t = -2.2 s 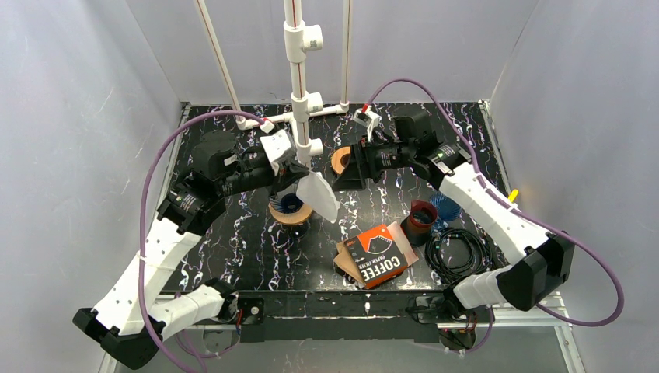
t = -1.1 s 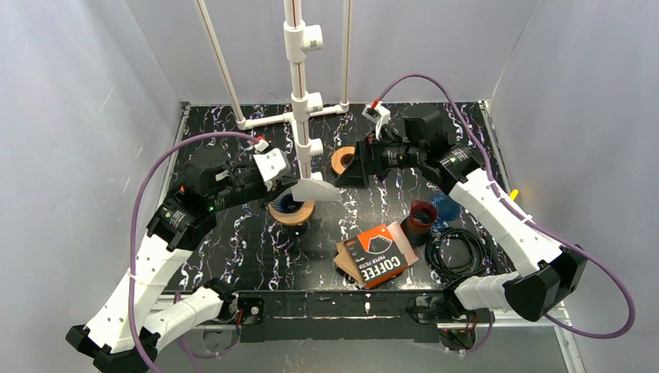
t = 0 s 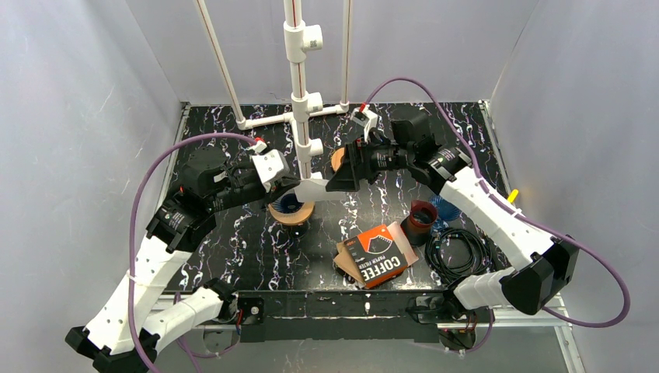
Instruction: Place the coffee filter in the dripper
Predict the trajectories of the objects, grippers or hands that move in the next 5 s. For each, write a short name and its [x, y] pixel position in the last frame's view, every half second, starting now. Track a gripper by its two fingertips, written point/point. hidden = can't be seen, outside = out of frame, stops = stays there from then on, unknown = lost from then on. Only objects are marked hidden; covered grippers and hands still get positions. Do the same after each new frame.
white paper coffee filter: [315, 191] [316, 191] [316, 192] [321, 184] [325, 182] [327, 188] [302, 209] [303, 196] [298, 199] [296, 194] [298, 190]
robot's left gripper: [300, 180]/[301, 182] [300, 180]/[301, 182] [300, 180]/[301, 181] [303, 174]/[304, 175] [287, 155]/[310, 186] [256, 170]/[289, 174] [250, 196]/[283, 186] [239, 204]/[269, 183] [269, 210]/[295, 186] [274, 209]/[298, 189] [272, 201]/[296, 179]
robot's right gripper: [326, 186]/[339, 177] [327, 181]/[341, 172] [329, 184]/[343, 176] [328, 178]/[331, 176] [331, 179]/[331, 179] [331, 186]/[331, 186] [306, 206]/[306, 206] [308, 194]/[308, 194] [300, 192]/[300, 192] stops

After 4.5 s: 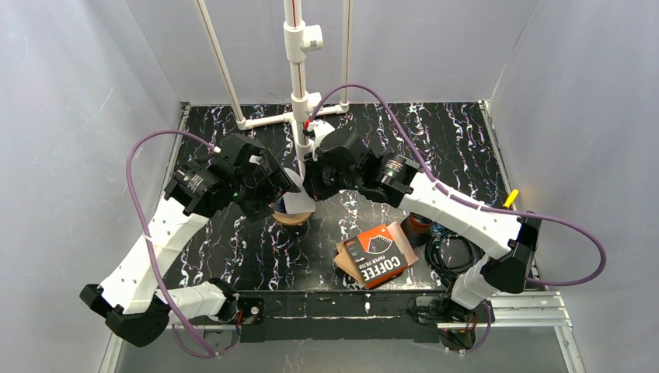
white paper coffee filter: [295, 194] [299, 190] [297, 177] [298, 181] [295, 186] [295, 192] [293, 192] [292, 191] [291, 190] [295, 190] [303, 186]
robot's left gripper: [274, 209]/[298, 189] [272, 200]/[296, 177] [281, 193]/[299, 175] [279, 200]/[292, 188] [280, 201]/[285, 197] [285, 194]/[286, 193] [288, 192]/[290, 192] [278, 194]/[279, 193] [274, 194]/[275, 194] [283, 193]/[285, 193] [276, 196]/[297, 190]
robot's right gripper: [301, 190]/[301, 190] [304, 187]/[304, 187] [306, 176]/[306, 176] [307, 181]/[307, 181] [307, 185]/[307, 185] [297, 188]/[313, 185] [294, 186]/[312, 183] [300, 184]/[319, 181] [301, 185]/[318, 180] [301, 187]/[309, 185] [306, 187]/[306, 187]

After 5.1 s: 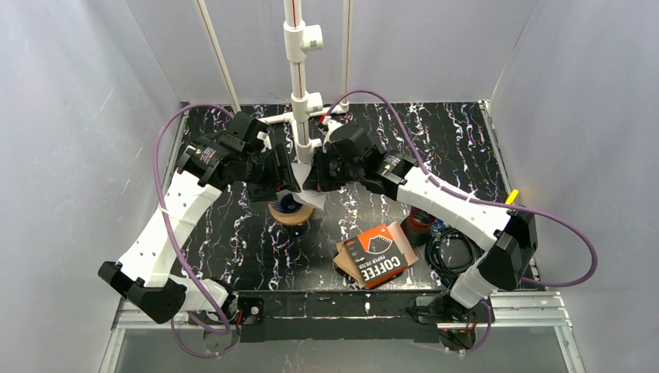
white paper coffee filter: [305, 185] [296, 187] [291, 189] stops
robot's left gripper: [278, 197]/[299, 190] [274, 202]/[286, 198] [273, 198]/[274, 197] [272, 197]/[273, 197] [268, 198]/[270, 197] [271, 199]/[272, 199] [273, 201]/[274, 200] [270, 203]/[274, 202] [259, 195]/[280, 190] [256, 197]/[275, 192] [262, 201]/[269, 199]
robot's right gripper: [304, 186]/[304, 186] [303, 185]/[303, 185] [301, 184]/[306, 184] [306, 188]/[317, 186] [300, 190]/[318, 187] [299, 188]/[316, 187] [303, 192]/[319, 192] [305, 192]/[321, 193] [304, 188]/[320, 190] [302, 183]/[317, 185] [304, 183]/[313, 184]

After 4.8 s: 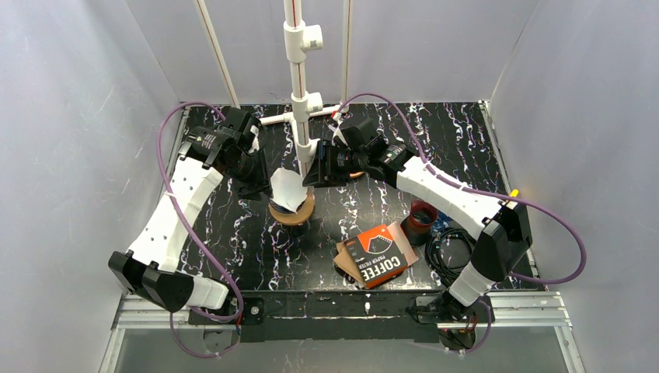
robot's left gripper: [261, 198]/[271, 195] [262, 203]/[267, 202] [259, 202]/[264, 201] [261, 202]/[265, 201] [260, 202]/[266, 201] [256, 202]/[275, 198] [256, 203]/[289, 194] [264, 205]/[296, 195] [254, 209]/[287, 200] [260, 206]/[292, 197] [268, 210]/[298, 198]

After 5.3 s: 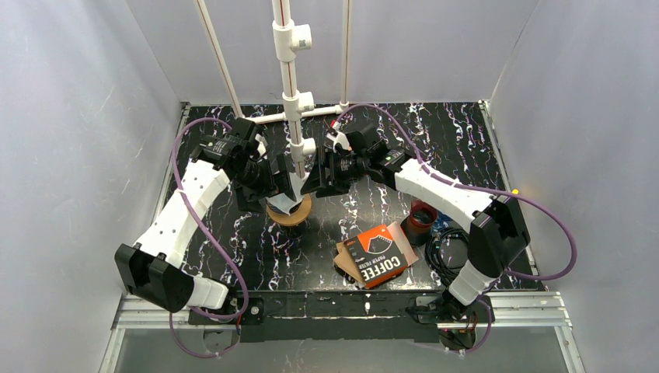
robot's left gripper: [264, 211]/[295, 199] [256, 209]/[288, 199] [259, 210]/[290, 199] [257, 210]/[288, 199] [246, 212]/[275, 201] [242, 215]/[270, 205] [240, 215]/[268, 205] [242, 213]/[272, 202] [244, 207]/[273, 195] [244, 207]/[268, 194] [244, 208]/[267, 196]
robot's right gripper: [301, 191]/[315, 195] [302, 195]/[317, 200] [296, 195]/[313, 200] [296, 198]/[311, 203] [299, 202]/[313, 206] [299, 202]/[313, 205] [298, 202]/[312, 205] [292, 198]/[308, 202] [289, 197]/[303, 201] stops

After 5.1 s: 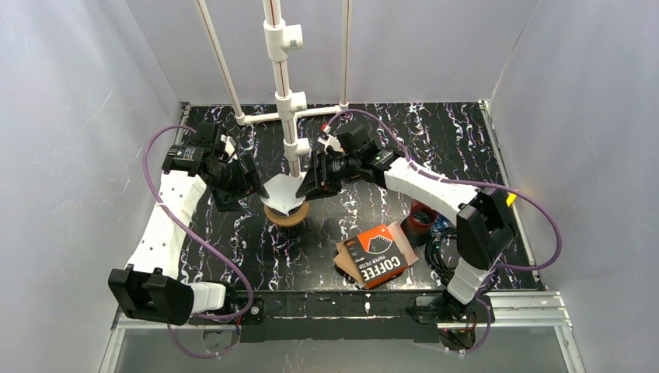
dark carafe with red rim: [419, 222] [419, 222] [419, 222] [419, 222] [419, 222] [419, 222] [417, 217] [413, 202] [412, 185] stops
robot's left gripper: [243, 208]/[267, 196] [241, 203]/[269, 189] [236, 192]/[266, 179] [240, 176]/[267, 168] [258, 168]/[280, 165] [269, 171]/[293, 186] [250, 162]/[280, 178] [244, 170]/[276, 180] [244, 178]/[275, 182] [244, 181]/[276, 183] [245, 193]/[277, 189]
robot's right gripper: [296, 195]/[304, 198] [293, 191]/[309, 197] [296, 182]/[314, 185] [331, 175]/[353, 179] [380, 193]/[408, 197] [402, 216]/[429, 216] [410, 212]/[412, 211] [406, 192]/[406, 192] [407, 173]/[407, 173] [393, 175]/[407, 172] [377, 157]/[403, 154]

